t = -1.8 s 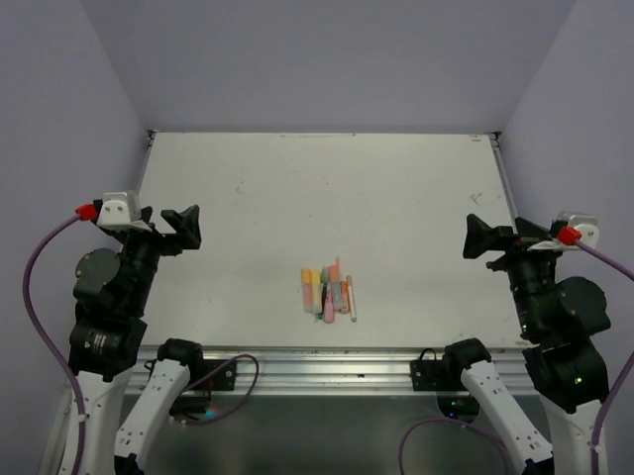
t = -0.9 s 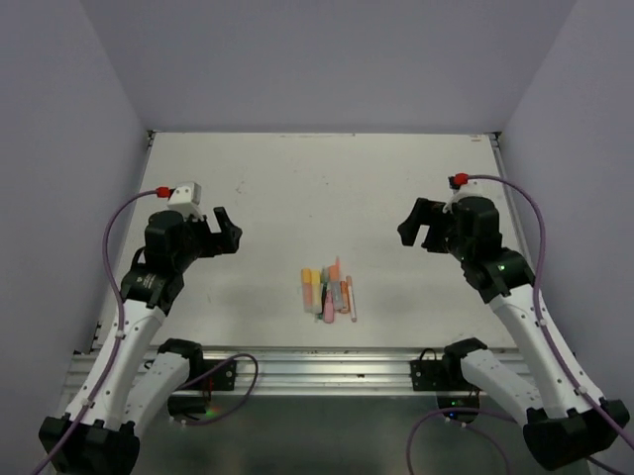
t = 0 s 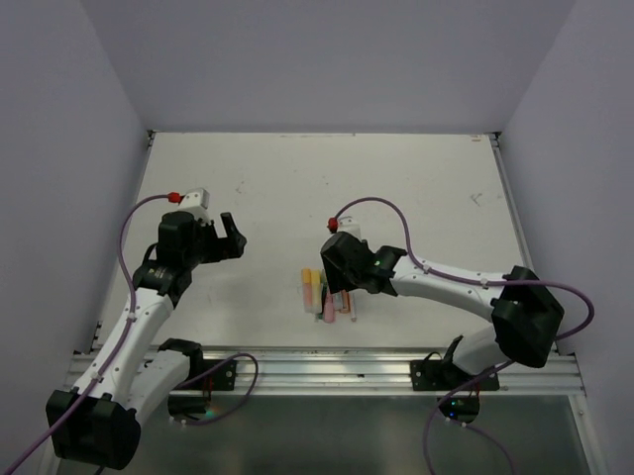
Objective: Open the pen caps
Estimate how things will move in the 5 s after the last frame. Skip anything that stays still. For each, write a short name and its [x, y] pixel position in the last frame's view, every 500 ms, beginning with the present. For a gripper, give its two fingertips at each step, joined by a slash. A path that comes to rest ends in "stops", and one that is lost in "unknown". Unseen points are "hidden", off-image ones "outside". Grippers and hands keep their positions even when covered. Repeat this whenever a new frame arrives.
grey highlighter with orange tip: [336, 292] [336, 292] [336, 292] [337, 293] [332, 277] [321, 264] [317, 261] [320, 263] [319, 263] [316, 249] [318, 247]
orange cap: hidden hidden hidden hidden [323, 245] [315, 244] hidden [314, 242] [314, 242] [310, 226] [312, 224]
robot's left gripper: [212, 243]/[244, 239] [210, 243]/[242, 239] [211, 243]/[243, 239] [211, 244]/[243, 239] [219, 244]/[250, 241] [268, 226]/[286, 227] [303, 238]/[318, 239] [312, 234]/[317, 234] [313, 232]/[317, 233] [309, 218]/[313, 220] [314, 218]/[316, 221]
robot's right gripper: [333, 281]/[355, 275] [326, 278]/[342, 273] [329, 280]/[341, 277] [331, 280]/[339, 278] [328, 267]/[336, 265] [312, 252]/[319, 248] [310, 250]/[317, 246] [311, 249]/[318, 246] [309, 260]/[331, 247] [312, 259]/[326, 246] [305, 253]/[309, 247]

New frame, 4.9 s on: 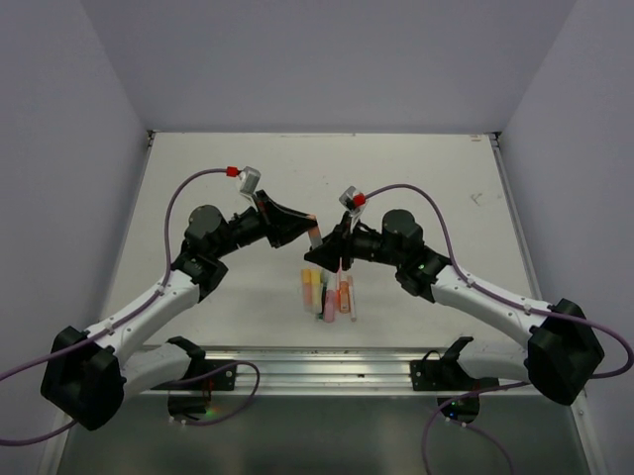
grey highlighter with orange tip: [318, 247] [319, 245] [317, 236] [328, 242] [339, 248] [339, 249] [337, 250] [339, 241] [338, 235] [335, 235] [332, 237]
orange cap: [312, 225] [313, 222] [310, 214] [292, 192] [274, 169] [266, 180] [259, 183] hidden [259, 183] stops
robot's left gripper: [313, 218]/[315, 220] [315, 216]/[317, 219] [311, 203]/[312, 206] [286, 139]/[288, 142] [273, 163]/[277, 162] [259, 184]/[264, 183] [252, 181]/[269, 181] [243, 191]/[268, 184] [311, 226]/[333, 226] [320, 227]/[336, 226] [329, 227]/[335, 226]
robot's right gripper: [305, 255]/[310, 248] [306, 252]/[308, 248] [303, 245]/[305, 240] [313, 281]/[315, 278] [328, 257]/[331, 253] [328, 259]/[331, 256] [327, 259]/[330, 257] [329, 249]/[332, 246] [324, 240]/[328, 238] stops

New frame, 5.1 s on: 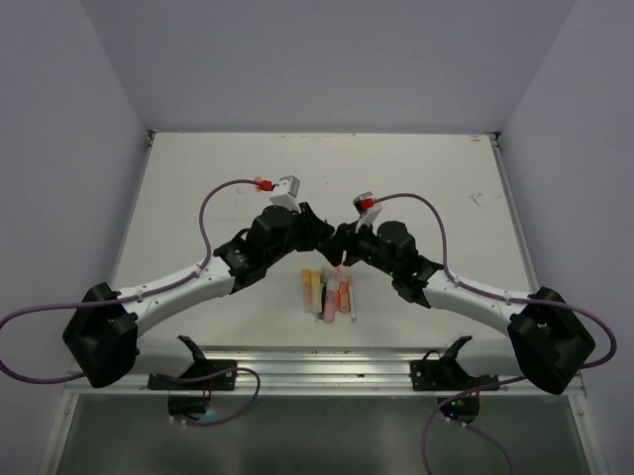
grey highlighter with orange tip: [331, 237] [284, 223] [259, 215] stops
peach highlighter: [307, 295] [307, 295] [307, 295] [307, 295] [307, 295] [307, 295] [307, 295] [305, 295] [299, 295] [295, 294] [295, 280]
robot's left gripper: [325, 229]/[332, 228] [271, 213]/[278, 212] [252, 207]/[259, 207] [256, 206]/[263, 205] [250, 207]/[269, 204] [236, 213]/[267, 209] [282, 263]/[305, 264] [294, 273]/[310, 274] [292, 273]/[302, 274] [291, 274]/[301, 274] [297, 261]/[299, 261]
robot's right gripper: [317, 245]/[329, 239] [323, 248]/[350, 237] [329, 251]/[357, 241] [329, 250]/[356, 240] [329, 251]/[357, 241] [324, 255]/[353, 244] [338, 264]/[368, 256] [343, 267]/[373, 259] [343, 269]/[373, 260] [341, 269]/[371, 261] [327, 272]/[353, 263]

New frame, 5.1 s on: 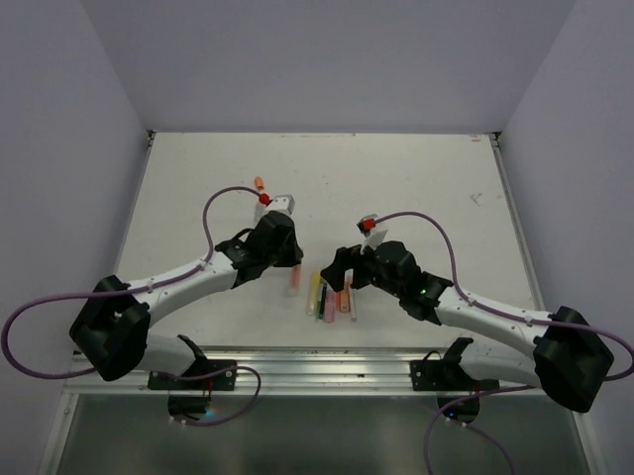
peach highlighter: [295, 276] [303, 256] [303, 257] [303, 260] [302, 262] [300, 265] [300, 264] [302, 266] [306, 282] [312, 285] [323, 271]
amber yellow cap: hidden [303, 235] [302, 236] hidden [297, 242] [293, 243] [293, 242] [291, 227] [281, 184] [281, 147] hidden
robot's left gripper: [298, 253]/[300, 253] [302, 234]/[304, 234] [301, 236]/[303, 235] [286, 229]/[308, 228] [291, 227]/[301, 236] [300, 235]/[304, 243] [301, 241]/[304, 246] [302, 239]/[303, 241] [308, 209]/[309, 213] [290, 144]/[293, 147] [282, 178]/[287, 177]
robot's right gripper: [322, 272]/[347, 262] [301, 277]/[321, 268] [297, 266]/[302, 264] [298, 266]/[300, 264] [297, 270]/[299, 268] [297, 274]/[298, 271] [297, 271]/[298, 269] [296, 269]/[297, 267] [298, 258]/[300, 254] [309, 294]/[310, 292] [320, 281]/[322, 278]

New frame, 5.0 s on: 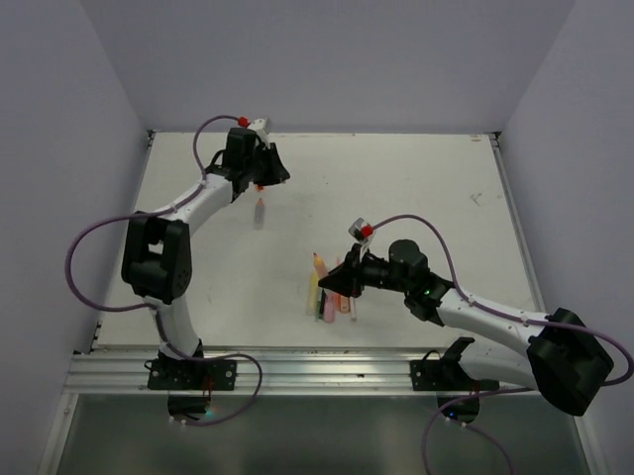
peach highlighter: [323, 271] [325, 268] [325, 268] [328, 261] [335, 249] [338, 243] [338, 242] [321, 237] [284, 223] [272, 215] [271, 214]
robot's left gripper: [283, 176]/[288, 175] [271, 184]/[276, 184] [269, 187]/[277, 186] [264, 187]/[282, 185] [271, 186]/[298, 183] [315, 232]/[339, 231] [328, 237]/[344, 237] [325, 237]/[332, 237] [277, 216]/[284, 216] [270, 206]/[276, 206] [267, 210]/[281, 210]
robot's right gripper: [320, 281]/[321, 279] [322, 278]/[324, 276] [322, 278]/[324, 276] [323, 274]/[325, 272] [330, 258]/[333, 256] [331, 252]/[334, 250] [329, 250]/[332, 248] [325, 255]/[338, 248] [324, 262]/[348, 251] stops

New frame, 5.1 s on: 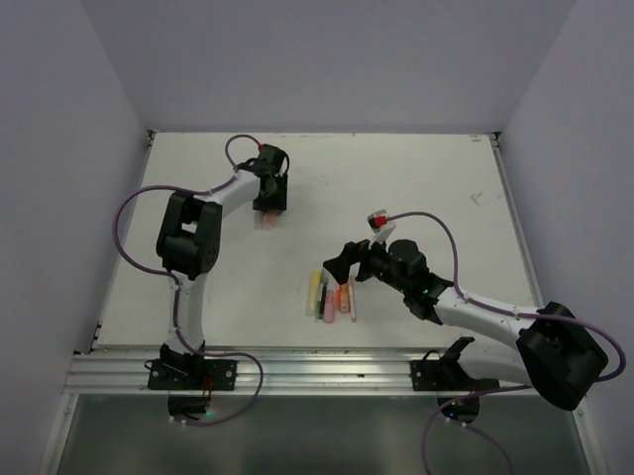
yellow highlighter: [313, 293] [313, 293] [313, 293] [311, 293] [308, 293] [306, 291] [297, 283] [299, 279] [298, 277] [299, 266] [303, 260]
robot's left gripper: [267, 210]/[281, 210] [248, 183]/[278, 181] [210, 221]/[246, 218] [208, 225]/[244, 224] [210, 226]/[246, 225] [222, 232]/[255, 231] [254, 251]/[280, 249] [283, 252]/[300, 252] [293, 252]/[298, 252] [292, 238]/[296, 240] [304, 237]/[307, 241]
robot's right gripper: [324, 263]/[349, 252] [317, 261]/[342, 252] [309, 286]/[324, 281] [304, 290]/[314, 286] [296, 296]/[310, 289] [301, 298]/[307, 294] [291, 280]/[297, 276] [291, 274]/[298, 269] [292, 274]/[299, 269] [302, 271]/[320, 253] [298, 281]/[304, 269]

